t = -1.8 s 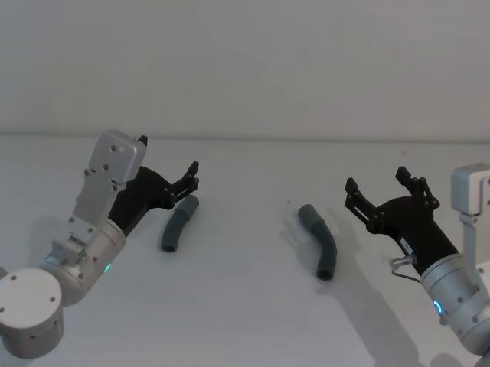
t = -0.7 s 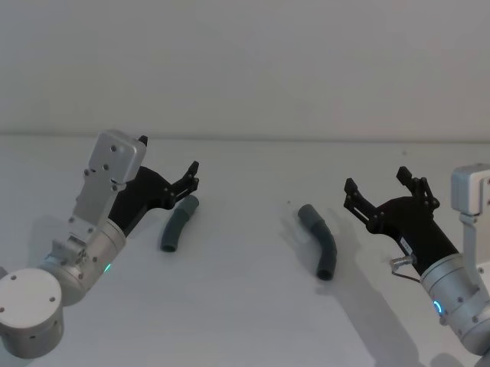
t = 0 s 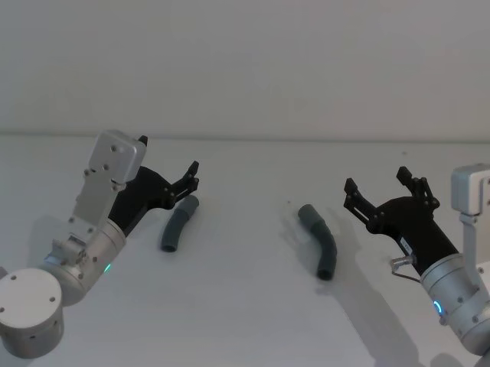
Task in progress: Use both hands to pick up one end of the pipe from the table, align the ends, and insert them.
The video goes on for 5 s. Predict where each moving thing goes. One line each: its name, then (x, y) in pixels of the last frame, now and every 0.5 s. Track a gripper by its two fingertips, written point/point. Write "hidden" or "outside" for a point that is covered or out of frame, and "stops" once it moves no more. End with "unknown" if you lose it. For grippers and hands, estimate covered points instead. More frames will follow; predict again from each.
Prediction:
robot's left gripper: (147, 139)/(195, 166) (149, 144)/(196, 171) (153, 168)/(197, 193) (154, 194)/(195, 220) (157, 202)/(196, 227) (158, 205)/(198, 227) (160, 208)/(199, 229) (161, 208)/(200, 231) (160, 210)/(198, 232) (160, 212)/(195, 231) (161, 213)/(193, 231)

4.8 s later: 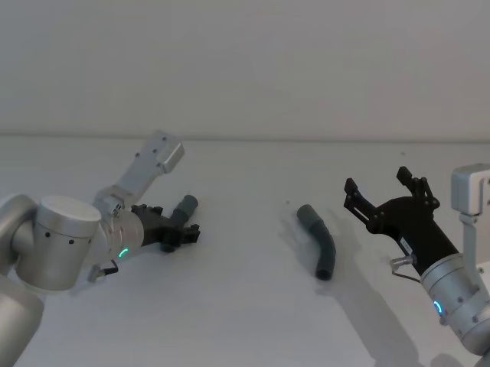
robot's left gripper: (160, 212)/(194, 231) (162, 214)/(191, 230) (163, 215)/(189, 229) (165, 216)/(187, 228) (167, 217)/(185, 227) stops
robot's right gripper: (350, 180)/(401, 167) (350, 180)/(401, 167) (350, 180)/(401, 167) (345, 184)/(397, 171) (332, 209)/(380, 193) (317, 219)/(364, 203) (310, 223)/(356, 209) (306, 228)/(352, 215) (304, 234)/(349, 221) (302, 236)/(347, 225) (302, 235)/(343, 226)

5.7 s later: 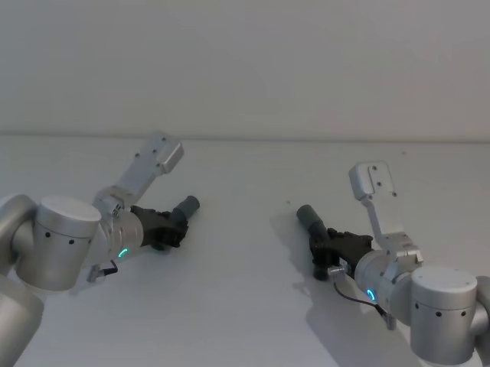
gray pipe with white connector: (178, 219) (179, 219) (192, 210) (199, 206) (200, 205) (200, 210) (211, 218) (218, 229) stops
gray pipe with wide socket: (319, 240) (320, 239) (316, 221) (319, 215) (322, 215) (325, 229) (324, 249) (322, 258) (319, 254) (317, 251) (315, 246)
robot's left gripper: (169, 219)/(182, 226) (171, 218)/(184, 225) (186, 208)/(198, 217) (199, 200)/(209, 212) (188, 201)/(197, 215) (188, 206)/(194, 221) (197, 214)/(201, 230) (203, 227)/(205, 244) (201, 229)/(203, 246) (203, 225)/(205, 242) (206, 224)/(208, 241)
robot's right gripper: (315, 232)/(327, 230) (318, 231)/(325, 230) (315, 213)/(321, 211) (314, 205)/(320, 202) (320, 208)/(325, 203) (325, 225)/(328, 218) (325, 254)/(326, 245) (322, 257)/(323, 249) (318, 251)/(319, 243) (316, 251)/(318, 242) (314, 246)/(316, 238)

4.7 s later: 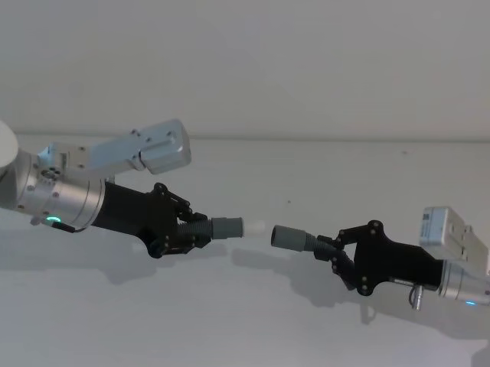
gray pipe with white connector: (219, 229) (220, 228) (219, 227) (218, 232) (214, 242) (209, 249) (208, 250) (212, 251) (213, 251) (215, 249) (219, 250)
gray pipe with wide socket: (316, 249) (314, 244) (311, 244) (310, 246) (310, 247) (308, 249) (307, 251) (306, 254) (306, 257) (304, 259) (301, 257)
robot's left gripper: (204, 224)/(206, 241) (206, 224)/(208, 241) (205, 224)/(207, 240) (206, 227)/(208, 243) (198, 239)/(200, 256) (194, 246)/(195, 262) (194, 246)/(195, 262) (197, 248)/(198, 264) (200, 247)/(200, 263) (201, 245)/(202, 261) (205, 248)/(206, 264)
robot's right gripper: (315, 249)/(317, 241) (313, 244)/(314, 236) (310, 243)/(312, 235) (309, 248)/(311, 240) (309, 246)/(311, 238) (308, 250)/(309, 242) (307, 253)/(308, 244) (306, 255)/(308, 247) (305, 259)/(307, 251) (304, 261)/(305, 253) (301, 257)/(302, 249)

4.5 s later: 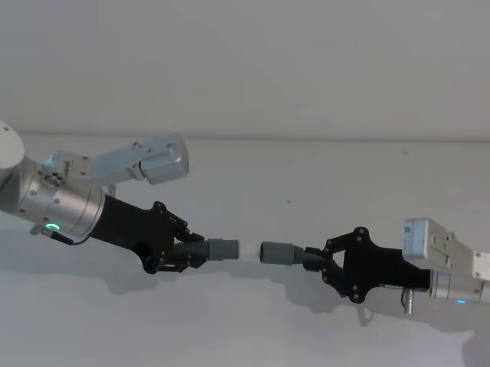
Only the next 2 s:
gray pipe with white connector: (215, 249) (219, 250) (222, 252) stops
robot's left gripper: (201, 245)/(202, 261) (205, 248)/(206, 264) (211, 249)/(211, 265) stops

